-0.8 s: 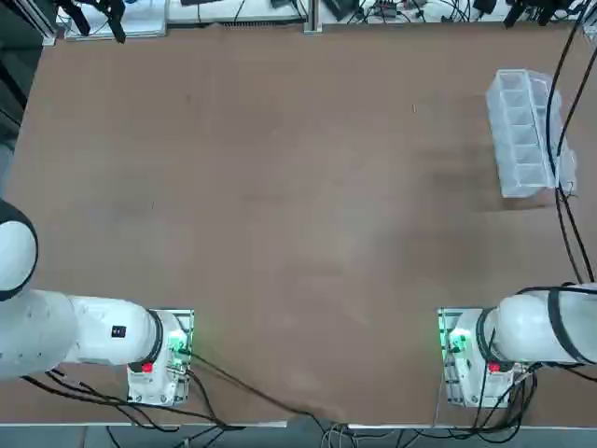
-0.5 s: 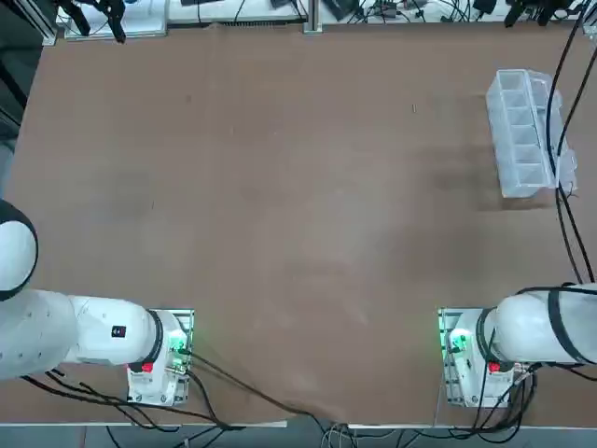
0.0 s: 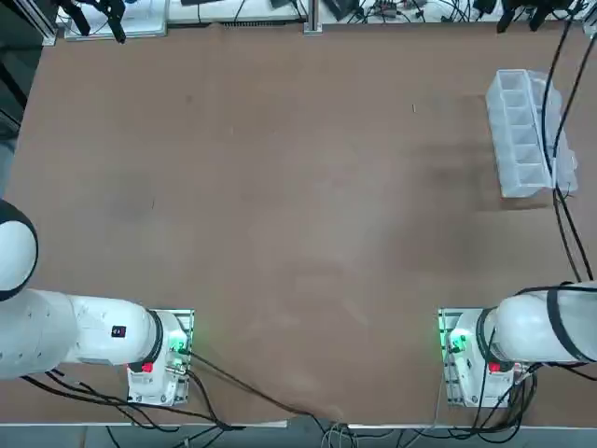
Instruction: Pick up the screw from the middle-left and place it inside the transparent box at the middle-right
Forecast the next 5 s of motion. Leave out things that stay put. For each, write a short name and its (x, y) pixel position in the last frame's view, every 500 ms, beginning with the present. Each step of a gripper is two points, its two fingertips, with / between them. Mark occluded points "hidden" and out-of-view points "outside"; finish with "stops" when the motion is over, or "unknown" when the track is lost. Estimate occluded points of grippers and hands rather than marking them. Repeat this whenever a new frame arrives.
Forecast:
right gripper: (500, 32)/(534, 30) (457, 59)/(484, 56) (429, 75)/(452, 72) (416, 87)/(437, 85) (406, 98)/(425, 97) (406, 102)/(424, 102) (407, 105)/(422, 105) (407, 108)/(420, 107) (409, 108)/(418, 107) stops

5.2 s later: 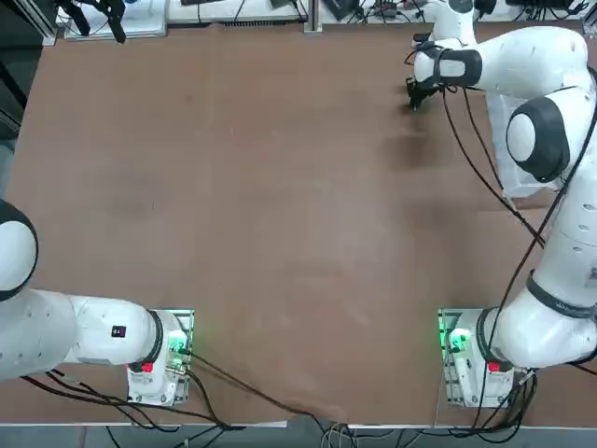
small metal screw: (415, 108) (425, 89) (463, 80) (499, 88) (511, 98) (516, 107) hidden hidden hidden hidden hidden
right gripper: (412, 107)/(417, 107) (424, 89)/(428, 89) (461, 80)/(465, 80) (497, 88)/(502, 87) (510, 98)/(516, 96) (514, 107)/(521, 105) (513, 111)/(529, 107) (516, 93)/(538, 87) (530, 48)/(556, 41) (522, 30)/(553, 26) (519, 21)/(552, 19)

